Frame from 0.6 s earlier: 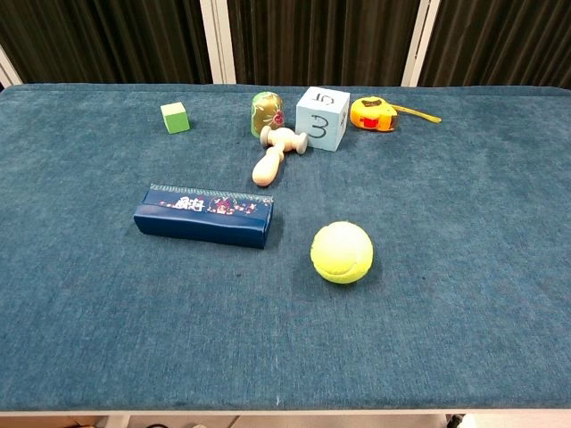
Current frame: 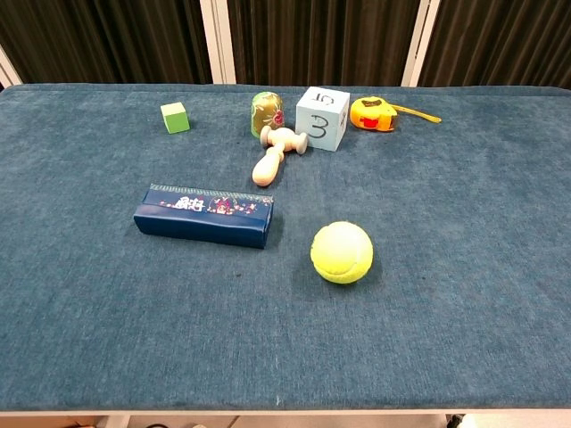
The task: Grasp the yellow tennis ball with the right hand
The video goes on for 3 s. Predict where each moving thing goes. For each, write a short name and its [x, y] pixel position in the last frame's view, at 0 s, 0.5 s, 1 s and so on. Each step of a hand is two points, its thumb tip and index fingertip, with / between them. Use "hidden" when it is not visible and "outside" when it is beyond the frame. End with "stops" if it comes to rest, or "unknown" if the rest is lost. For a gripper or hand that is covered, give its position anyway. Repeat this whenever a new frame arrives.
yellow tennis ball: [342, 252] [342, 252] [342, 252] [338, 251] [328, 240] [337, 174] [399, 30]
five-fingered robot hand: outside outside [467, 246]/[416, 154] [375, 265]/[334, 196] [337, 275]/[306, 217] [327, 212]/[312, 155] [371, 74]/[380, 0]

